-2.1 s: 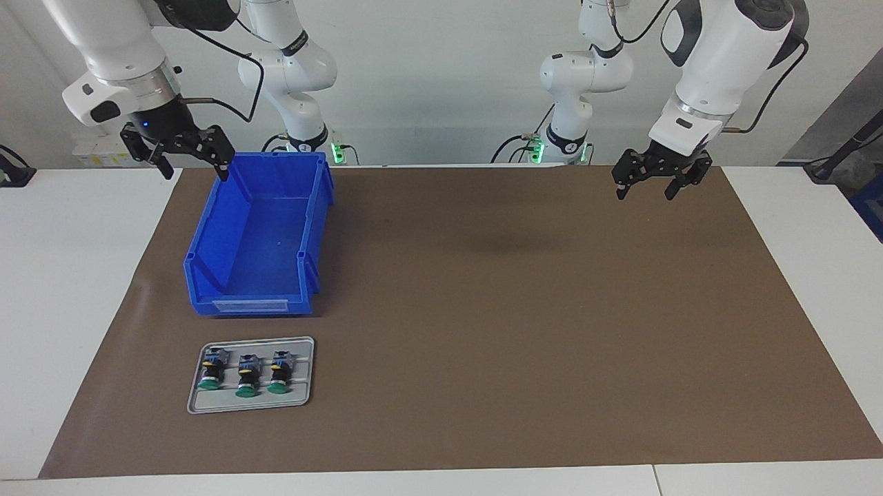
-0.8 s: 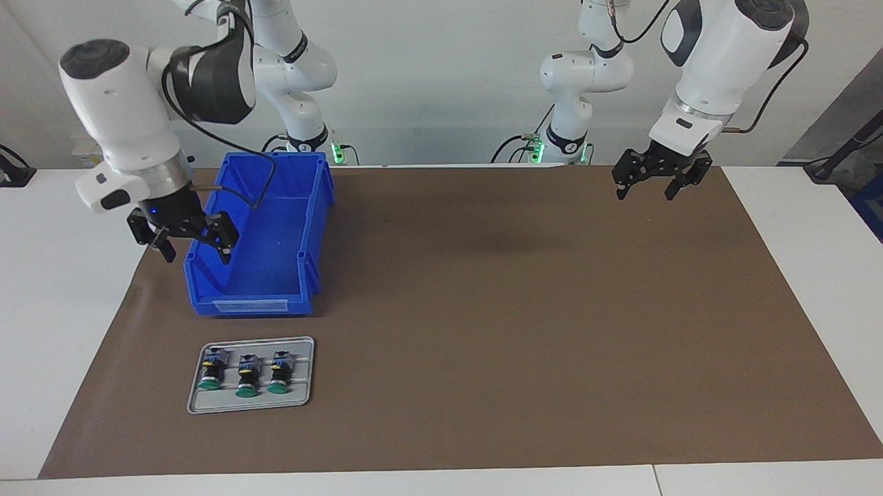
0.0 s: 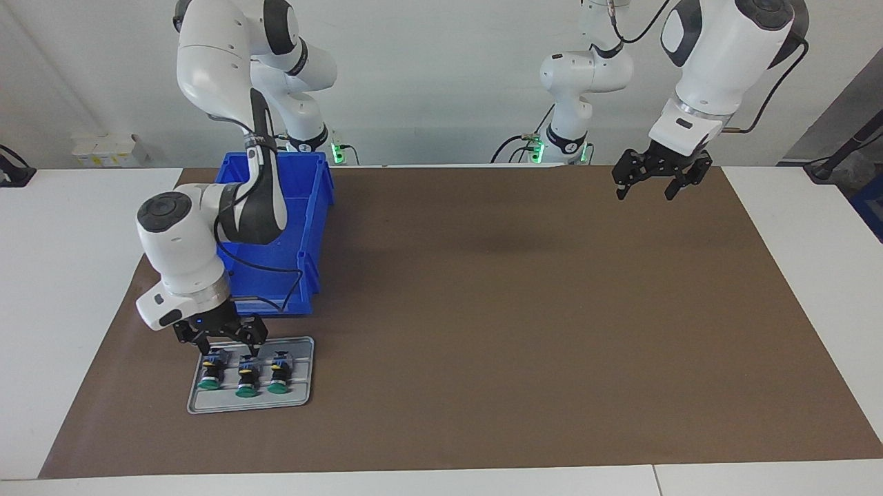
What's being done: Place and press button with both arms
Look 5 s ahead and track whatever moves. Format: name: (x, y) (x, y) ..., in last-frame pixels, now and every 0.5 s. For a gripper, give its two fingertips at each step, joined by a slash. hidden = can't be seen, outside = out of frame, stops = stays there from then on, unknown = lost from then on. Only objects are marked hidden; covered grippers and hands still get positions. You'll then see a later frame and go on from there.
green push button: (248, 375) (248, 375) (247, 375) (245, 376) (235, 374) (253, 353) (313, 323) (377, 308) (441, 293) (474, 285) (476, 285)
robot's right gripper: (207, 351)/(253, 353) (222, 362)/(265, 363) (219, 361)/(261, 362) (234, 367)/(256, 367) (239, 371)/(254, 371) (240, 337)/(254, 342) (360, 297)/(367, 308) (440, 272)/(443, 283) (476, 285)/(477, 296) (485, 280)/(486, 291) (478, 264)/(489, 289)

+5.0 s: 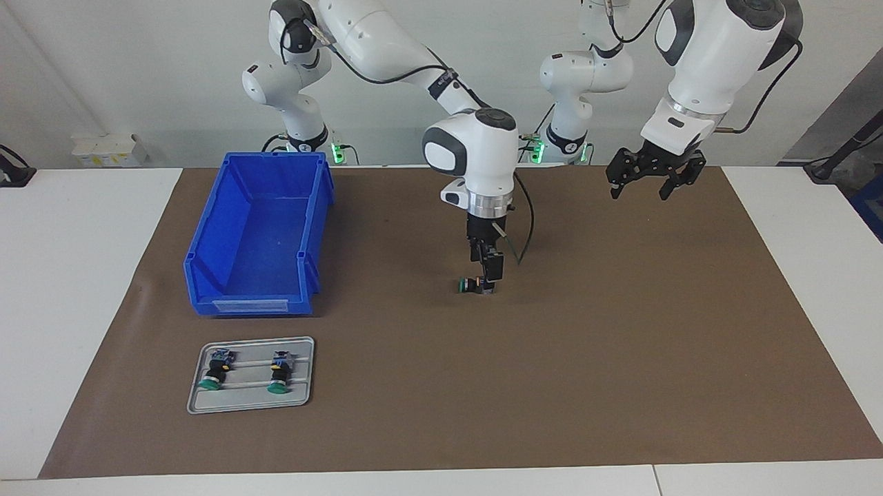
robot's left gripper: (617, 195)/(663, 195) (604, 199)/(651, 201) (556, 210)/(603, 223) (510, 248)/(547, 273) (467, 253)/(488, 280) (464, 261)/(476, 289) (464, 265)/(471, 293) (462, 269)/(467, 296) (462, 270)/(467, 296) (462, 274)/(466, 298) (462, 281)/(465, 293)
robot's right gripper: (473, 262)/(486, 288) (360, 251)/(385, 275) (242, 239)/(279, 255) (181, 210)/(225, 221) (156, 170)/(204, 178) (164, 171)/(213, 178) (187, 180)/(237, 184) stops

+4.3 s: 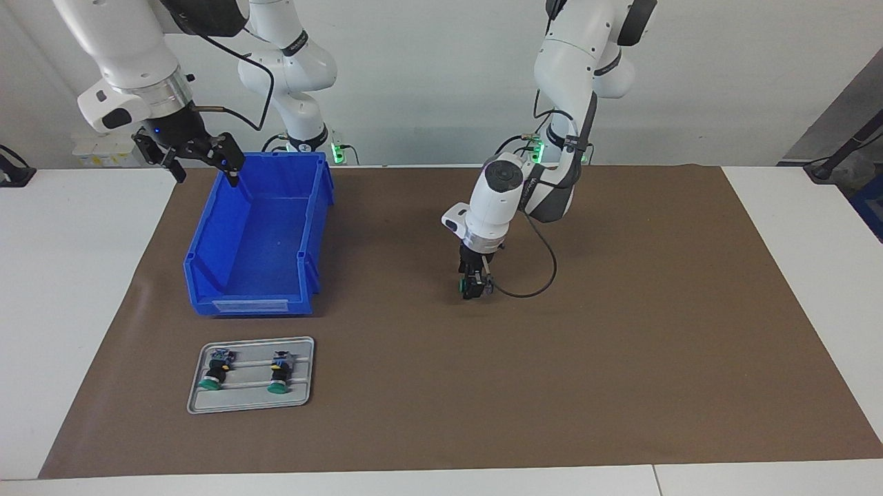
green push button: (476, 285) (481, 288) (486, 292) (491, 295) (501, 294) (511, 294) (519, 286) (527, 281) (520, 278) (509, 275) (503, 274)
robot's left gripper: (462, 273)/(466, 298) (462, 279)/(466, 295) (464, 282)/(466, 295) (480, 295)/(486, 309) (494, 302)/(501, 317) (498, 297)/(505, 311) (500, 288)/(509, 302) (515, 282)/(523, 296) (511, 281)/(520, 295) (494, 277)/(502, 291) (484, 274)/(492, 288)

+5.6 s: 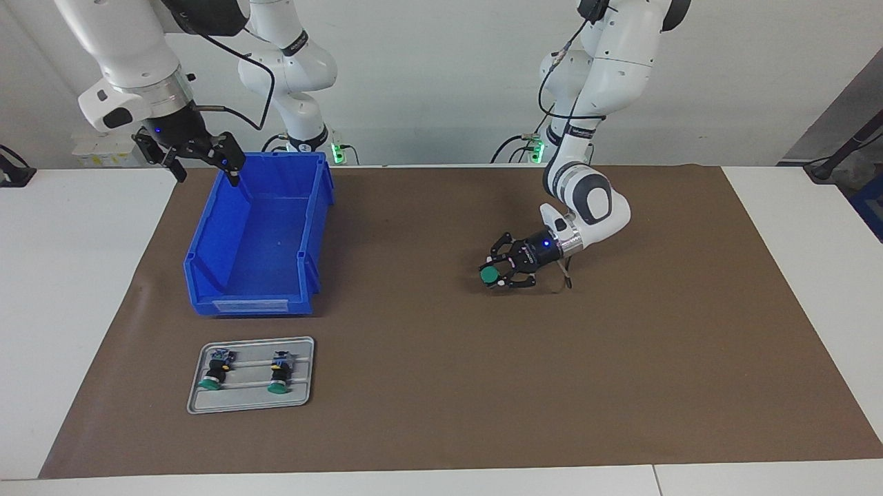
robot's left gripper: (481, 273)/(488, 286) (481, 270)/(490, 287) (484, 269)/(495, 290) (491, 269)/(504, 291) (478, 264)/(489, 285) (495, 262)/(511, 285) (500, 260)/(518, 283) (497, 256)/(516, 277) (497, 252)/(517, 269) (487, 246)/(499, 252) (497, 247)/(497, 247)

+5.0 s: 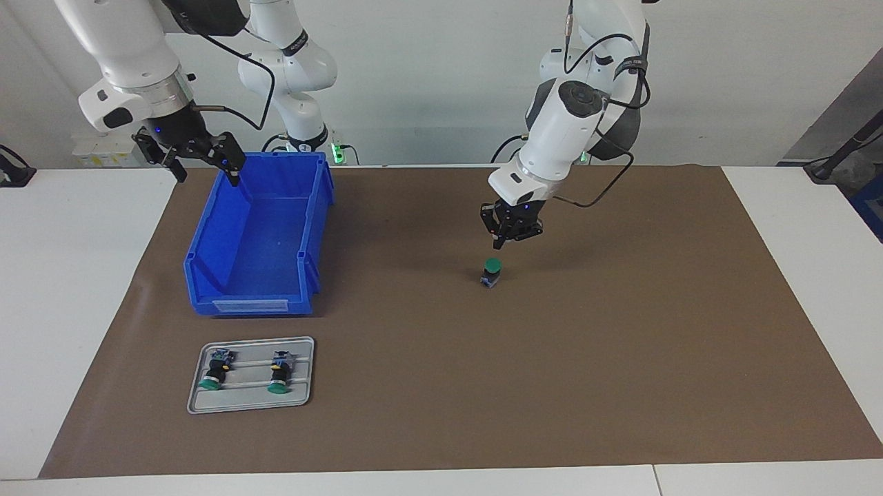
robot's left gripper: (497, 246)/(497, 246) (495, 259)/(495, 259) (495, 261)/(495, 261) (491, 263)/(491, 263) (490, 264)/(490, 264) (505, 264)/(506, 264) (578, 250)/(579, 250) (654, 208)/(661, 208) (644, 191)/(681, 191) (640, 190)/(687, 191) (645, 191)/(691, 190)
robot's right gripper: (185, 178)/(234, 182) (185, 178)/(234, 182) (185, 178)/(234, 182) (185, 178)/(234, 182) (185, 178)/(234, 182) (185, 178)/(234, 182) (185, 178)/(234, 182) (185, 178)/(234, 182) (183, 176)/(232, 179) (258, 183)/(307, 186) (387, 246)/(430, 247)

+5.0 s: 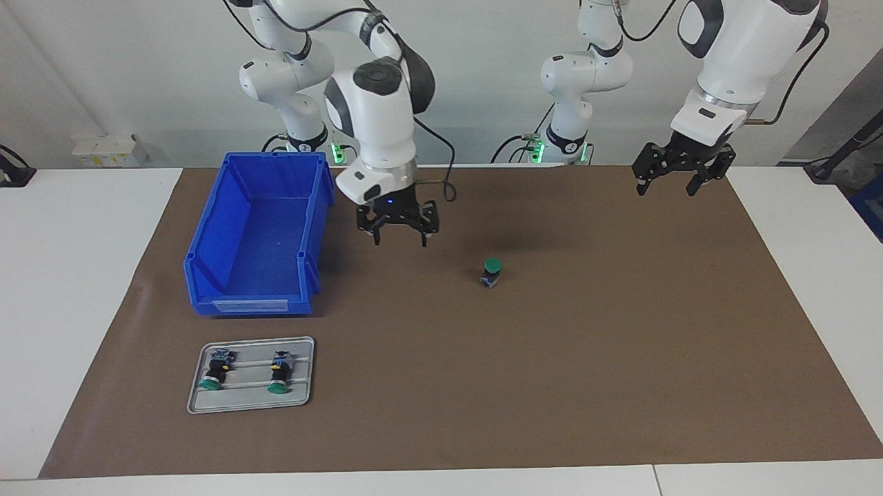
green push button: (491, 273) (491, 273) (491, 273) (491, 273) (485, 273) (417, 281) (349, 288) (282, 292) (244, 282) (257, 273) (258, 277)
robot's right gripper: (376, 241)/(419, 243) (451, 265)/(490, 263) (476, 282)/(513, 278) (472, 282)/(507, 279) (482, 284)/(494, 283) (484, 285)/(495, 284) (417, 299)/(430, 299) (264, 304)/(280, 304) (249, 291)/(262, 290) (257, 282)/(269, 282) (244, 279)/(277, 278)

